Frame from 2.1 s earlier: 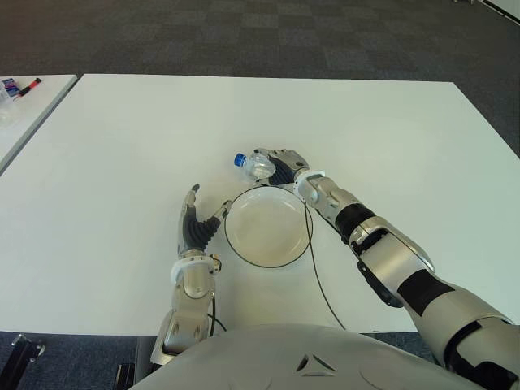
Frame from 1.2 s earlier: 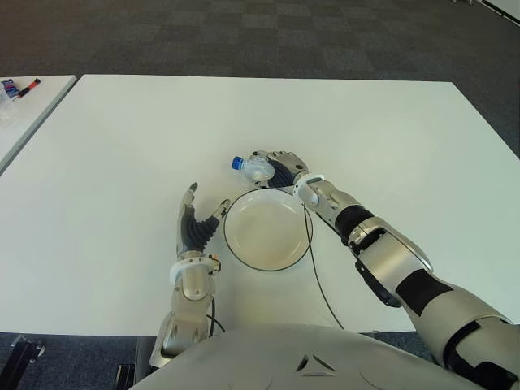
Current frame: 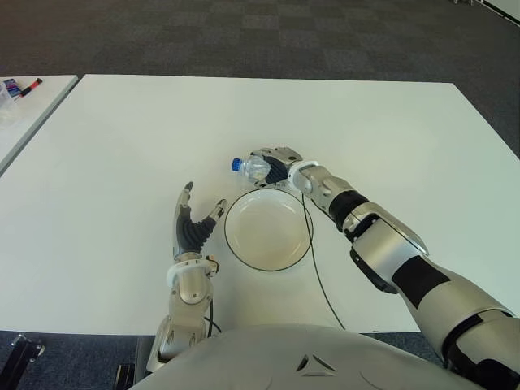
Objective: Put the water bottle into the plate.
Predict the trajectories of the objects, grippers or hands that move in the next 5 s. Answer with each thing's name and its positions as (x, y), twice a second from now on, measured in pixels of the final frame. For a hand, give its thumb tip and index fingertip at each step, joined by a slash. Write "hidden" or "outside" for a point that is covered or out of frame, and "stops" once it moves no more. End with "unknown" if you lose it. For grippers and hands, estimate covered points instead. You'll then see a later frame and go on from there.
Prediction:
right robot hand: (255, 184)/(250, 155) (256, 185)/(253, 156) (256, 187)/(259, 156) (259, 187)/(260, 157) (261, 188)/(261, 157) (263, 188)/(262, 158) (266, 189)/(264, 158) (268, 189)/(266, 158) stops

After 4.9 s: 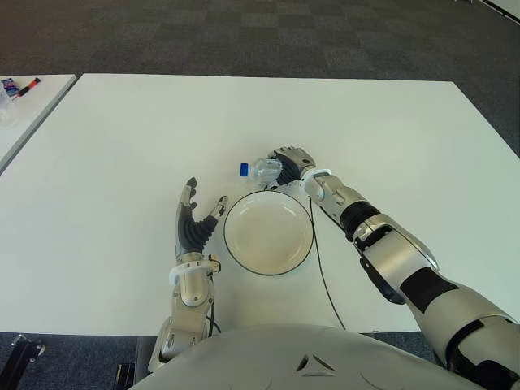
clear water bottle with blue cap: (274, 174) (275, 173) (274, 160) (271, 154) (271, 153) (270, 154) (271, 158) (269, 160) (267, 162) (262, 166) (258, 177)
left robot hand: (226, 197)/(193, 178) (226, 197)/(194, 179) (226, 197)/(194, 180) (223, 198)/(192, 180) (222, 200)/(190, 183) (220, 201)/(189, 184) (218, 202)/(187, 185) (215, 203)/(184, 186) (213, 204)/(181, 187) stops
right robot hand: (266, 188)/(269, 156) (265, 187)/(270, 155) (262, 176)/(274, 143) (257, 171)/(270, 138) (257, 169)/(271, 136) (256, 171)/(271, 137) (256, 175)/(272, 141) (255, 177)/(270, 142) (252, 180)/(268, 144) (247, 185)/(262, 147) (243, 197)/(258, 157)

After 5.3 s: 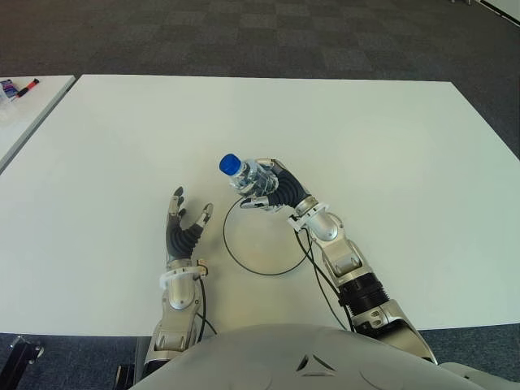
clear water bottle with blue cap: (255, 183) (255, 184) (257, 186) (259, 188) (263, 192) (268, 197) (275, 201) (278, 199) (284, 197) (287, 193) (287, 193)
left robot hand: (210, 204)/(180, 188) (210, 202)/(180, 187) (210, 203)/(180, 186) (210, 203)/(180, 186) (210, 204)/(179, 186) (207, 203)/(176, 187) (205, 203)/(172, 186) stops
right robot hand: (240, 205)/(255, 163) (240, 206)/(255, 164) (241, 209)/(256, 166) (244, 210)/(258, 167) (247, 213)/(262, 171) (252, 217)/(268, 176) (259, 220)/(275, 181) (262, 219)/(278, 180) (267, 216)/(284, 178) (271, 211)/(288, 174) (271, 213)/(288, 173)

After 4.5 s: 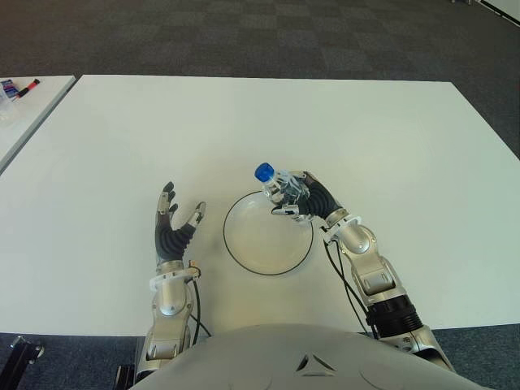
clear water bottle with blue cap: (287, 193) (287, 193) (285, 196) (283, 201) (280, 206) (280, 206) (279, 206) (279, 207) (275, 214) (269, 231) (269, 237)
left robot hand: (203, 202)/(170, 184) (206, 202)/(173, 182) (207, 202)/(174, 182) (209, 202)/(176, 182) (210, 202)/(178, 182) (211, 201)/(179, 182) (212, 200)/(180, 181) stops
right robot hand: (271, 211)/(288, 174) (271, 213)/(288, 173) (271, 215)/(284, 175) (270, 221)/(281, 180) (268, 227)/(277, 185) (268, 227)/(277, 185) (268, 227)/(276, 185) (268, 228)/(273, 185) (266, 227)/(263, 183) (265, 222)/(263, 176) (265, 219)/(264, 174)

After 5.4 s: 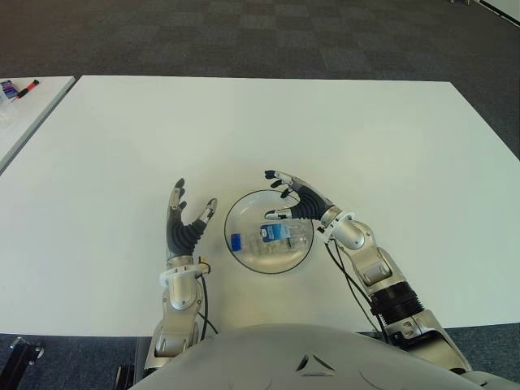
left robot hand: (215, 199)/(182, 180) (214, 200)/(182, 180) (215, 199)/(182, 180) (216, 198)/(183, 179) (215, 199)/(182, 179) (209, 200)/(177, 182) (207, 198)/(175, 180) (207, 191)/(175, 174) (210, 182)/(182, 163) (209, 178)/(182, 159) (206, 176)/(180, 157)
right robot hand: (265, 215)/(265, 173) (265, 213)/(266, 171) (268, 207)/(271, 165) (271, 200)/(276, 160) (281, 177)/(290, 134) (290, 165)/(306, 123) (296, 170)/(316, 135) (294, 177)/(317, 145) (298, 189)/(321, 161) (296, 194)/(320, 167) (293, 197)/(318, 169)

